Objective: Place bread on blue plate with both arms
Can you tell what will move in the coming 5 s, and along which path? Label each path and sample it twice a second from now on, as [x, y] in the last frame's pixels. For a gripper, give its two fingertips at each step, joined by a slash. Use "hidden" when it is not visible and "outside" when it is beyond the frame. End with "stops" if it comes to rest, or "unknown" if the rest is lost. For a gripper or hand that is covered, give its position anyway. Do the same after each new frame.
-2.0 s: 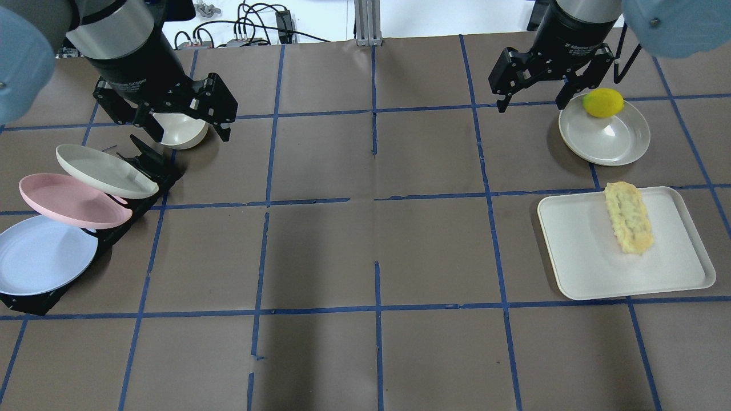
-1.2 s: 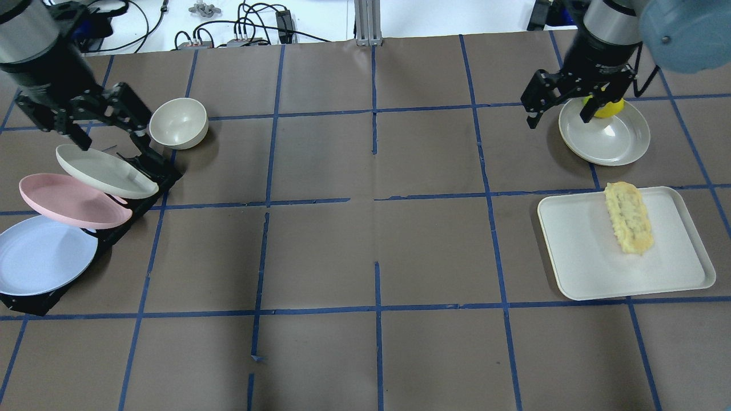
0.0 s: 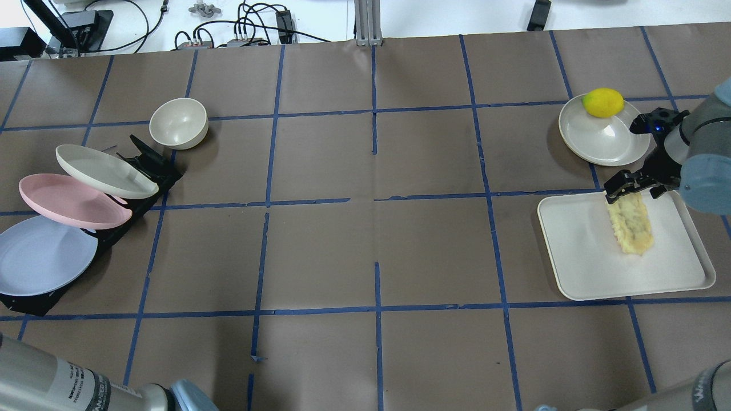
yellow bread: [628, 217] [628, 217] [635, 199] [643, 178] [650, 158] [608, 122] [567, 122] [564, 124] stops
blue plate: [42, 255] [42, 255] [42, 255] [41, 255] [40, 256] [33, 255] [13, 260] [1, 268] [11, 265] [107, 232] [252, 203]
robot's left gripper: outside outside outside/[13, 234] [11, 241]/[25, 242] [16, 241]/[19, 242] [2, 236]/[3, 236] outside outside outside [80, 178]/[83, 179] [219, 186]/[223, 186]
robot's right gripper: [611, 198]/[652, 193] [610, 212]/[652, 209] [628, 226]/[646, 226] [650, 213]/[658, 214] [648, 156]/[655, 157] [600, 113]/[608, 113] [560, 114]/[568, 114] [557, 117]/[565, 117] stops

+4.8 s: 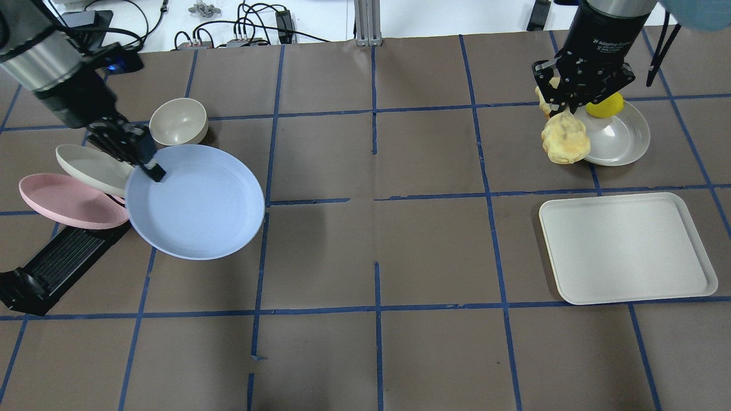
yellow bread: [562, 127] [561, 128] [558, 131] [524, 141] [481, 151] [428, 161] [376, 171] [366, 166] stops
blue plate: [195, 202] [307, 203] [357, 195] [370, 194] [377, 194] stops
robot's left gripper: [157, 178]/[161, 178] [274, 185]/[278, 185] [328, 182]/[332, 181] [326, 175]/[342, 171] [242, 159]/[288, 157] [164, 149]/[221, 155] [161, 147]/[220, 150] [151, 145]/[213, 147] [136, 151]/[198, 157] [139, 141]/[201, 147] [159, 130]/[218, 131]
robot's right gripper: [554, 121]/[562, 121] [553, 122]/[561, 122] [552, 124]/[560, 124] [545, 130]/[553, 130] [453, 143]/[459, 144] [396, 152]/[404, 153] [371, 155]/[395, 157] [376, 146]/[417, 146] [420, 115]/[465, 107] [478, 98]/[527, 87] [529, 106]/[584, 99]

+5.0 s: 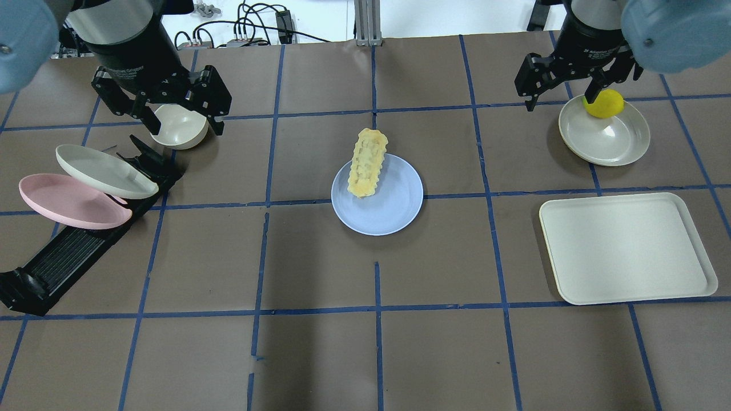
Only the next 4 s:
robot's right gripper: [531, 106]/[586, 100] [544, 108]/[602, 103] [559, 108]/[618, 102] [560, 100]/[620, 95] [559, 104]/[618, 99] [557, 107]/[616, 102] [557, 109]/[616, 104] [556, 112]/[615, 106] [554, 117]/[612, 112]

